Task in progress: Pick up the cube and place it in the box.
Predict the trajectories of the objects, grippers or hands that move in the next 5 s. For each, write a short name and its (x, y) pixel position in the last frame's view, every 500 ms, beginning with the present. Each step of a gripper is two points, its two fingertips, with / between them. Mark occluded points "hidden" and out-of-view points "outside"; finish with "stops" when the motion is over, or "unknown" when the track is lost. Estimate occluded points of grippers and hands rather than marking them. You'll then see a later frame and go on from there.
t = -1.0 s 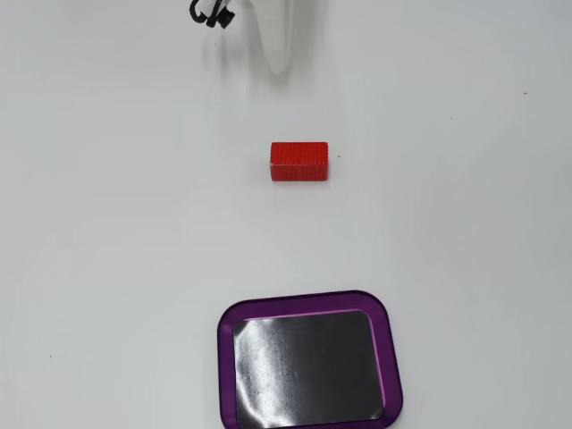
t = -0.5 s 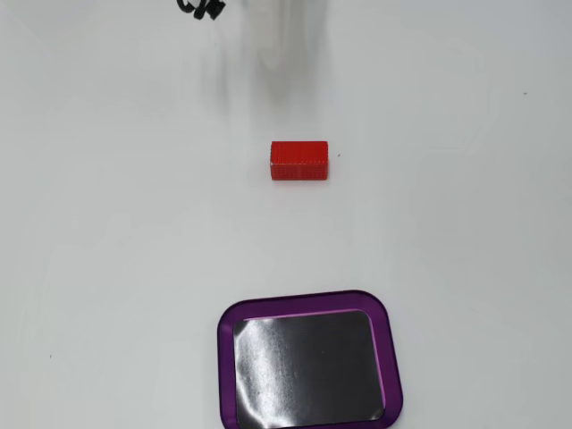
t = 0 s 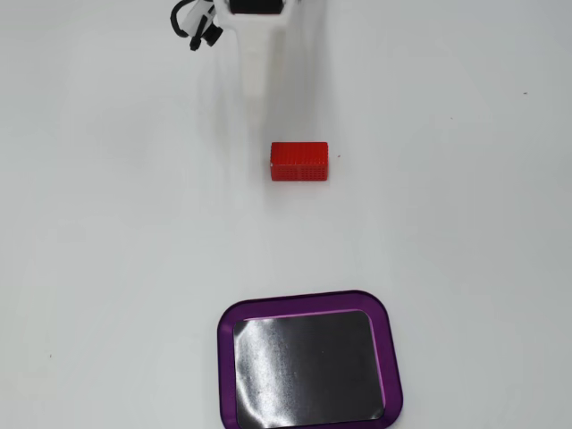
red block: (299, 161) (298, 156) (296, 150) (300, 142) (312, 151) (317, 229) (314, 352) (315, 387) stops
white robot gripper: (255, 124)/(273, 97) (278, 144)/(288, 117) (302, 163)/(302, 137) (317, 163)/(314, 141) (334, 171)/(328, 150) (343, 237)/(336, 217) (342, 332)/(334, 321) (331, 277)/(328, 253) (300, 137)/(301, 115) (286, 54)/(289, 39) (270, 58)/(283, 45)

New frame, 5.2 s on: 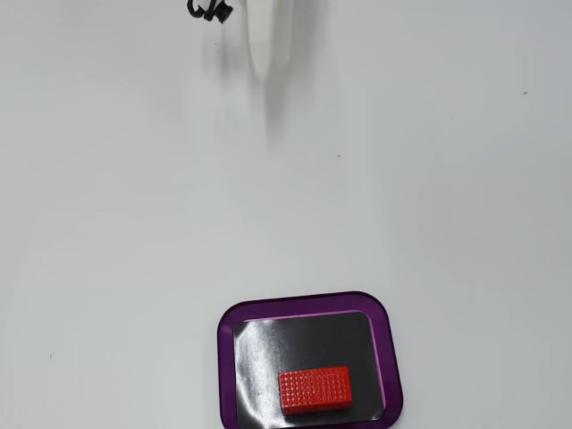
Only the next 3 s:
white robot gripper: (262, 78)/(281, 65) (276, 73)/(282, 69) stops

